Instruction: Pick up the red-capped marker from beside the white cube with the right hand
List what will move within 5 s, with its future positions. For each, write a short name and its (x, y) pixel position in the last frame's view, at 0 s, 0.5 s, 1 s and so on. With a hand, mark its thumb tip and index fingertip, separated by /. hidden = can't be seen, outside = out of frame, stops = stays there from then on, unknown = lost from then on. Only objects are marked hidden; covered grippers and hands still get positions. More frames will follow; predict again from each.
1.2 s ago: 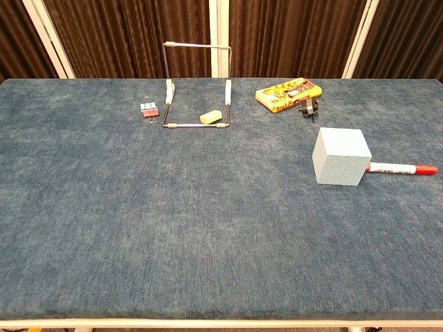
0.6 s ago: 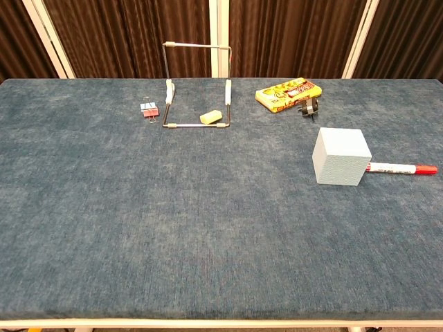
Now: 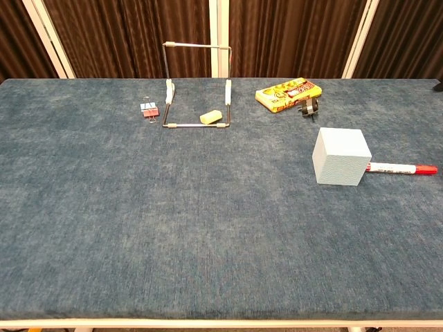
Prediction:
red-capped white marker: (399, 169) (399, 169) (400, 169) (404, 169) (400, 162) (359, 156) (282, 154) (306, 156) (282, 167) (233, 190) (237, 176)
white cube: (341, 156) (341, 156) (341, 156) (341, 156) (333, 156) (298, 159) (230, 172) (234, 172) (211, 184) (162, 205) (138, 213)
right robot hand: (442, 133)/(442, 111) (419, 159)/(409, 138) (394, 177)/(384, 157) (397, 176)/(387, 161) (402, 172)/(388, 156) (357, 166)/(344, 151) (281, 163)/(268, 151) (307, 165)/(293, 153) (283, 176)/(268, 164) (236, 199)/(221, 187) (241, 185)/(226, 171)

